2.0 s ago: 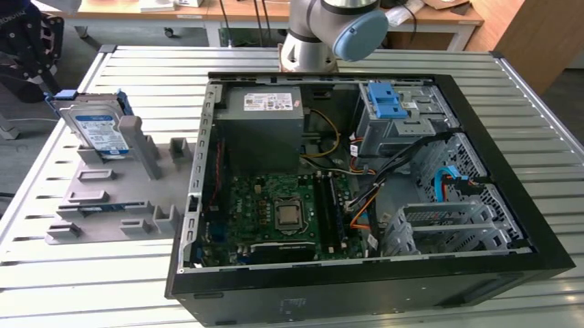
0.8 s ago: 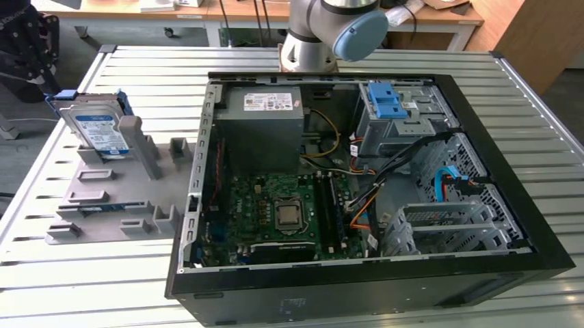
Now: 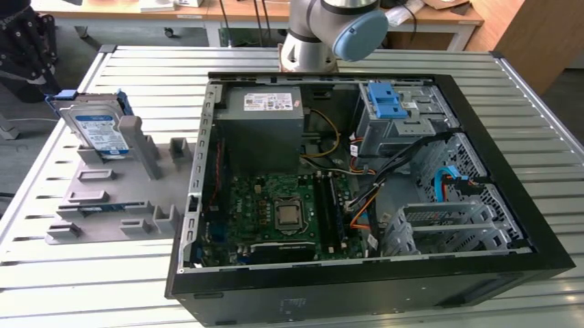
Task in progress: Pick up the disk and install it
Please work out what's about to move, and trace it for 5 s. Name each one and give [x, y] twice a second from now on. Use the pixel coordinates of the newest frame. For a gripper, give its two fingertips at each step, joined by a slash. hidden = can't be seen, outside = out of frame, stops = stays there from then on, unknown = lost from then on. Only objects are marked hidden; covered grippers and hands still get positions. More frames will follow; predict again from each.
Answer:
gripper: [56, 97]/[55, 97] [56, 97]/[55, 97] [58, 97]/[58, 97] [61, 97]/[61, 97] [64, 96]/[63, 96] [66, 93]/[65, 95] [68, 88]/[62, 99] [70, 84]/[60, 102] [72, 87]/[60, 107] [72, 88]/[61, 109] [73, 92]/[61, 112]

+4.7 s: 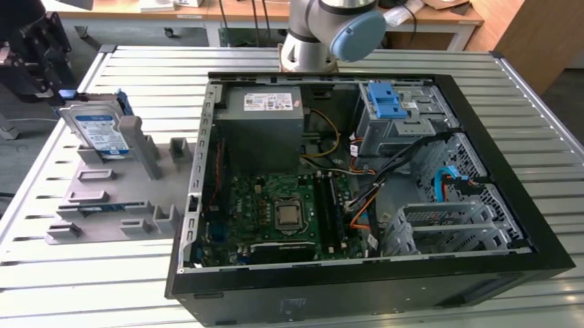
gripper: [73, 89]/[61, 109] [74, 93]/[62, 113] [76, 97]/[65, 117] [77, 100]/[68, 117] [78, 100]/[68, 117] [78, 102]/[69, 118] [80, 103]/[71, 120] [81, 106]/[72, 122] [83, 108]/[74, 124] stops

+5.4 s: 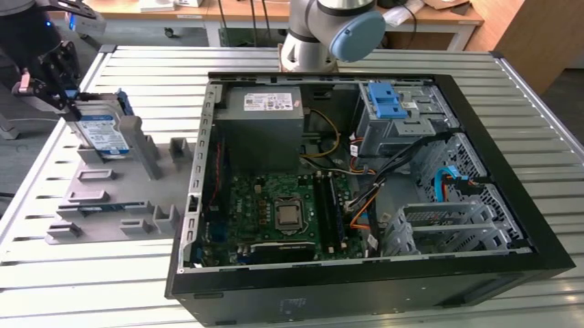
hard disk in blue caddy: [98, 125] [98, 125] [97, 124] [97, 123] [96, 121] [95, 119] [94, 118] [94, 116] stops
gripper: [82, 112]/[76, 123] [82, 112]/[76, 123] [82, 112]/[76, 123] [81, 110]/[75, 121] [80, 108]/[74, 119] [78, 106]/[72, 117] [77, 104]/[71, 115] [77, 104]/[70, 115] stops

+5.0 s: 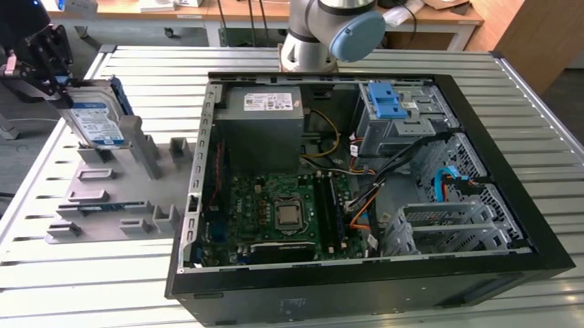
hard disk in blue caddy: [91, 113] [91, 111] [90, 110] [89, 109] [88, 108] [88, 107] [87, 105] [86, 104] stops
gripper: [74, 100]/[68, 111] [73, 99]/[67, 110] [72, 98]/[66, 109] [71, 96]/[65, 107] [70, 94]/[63, 105] [69, 93]/[62, 104] [69, 92]/[62, 103] [68, 91]/[61, 102] [67, 89]/[60, 100] stops

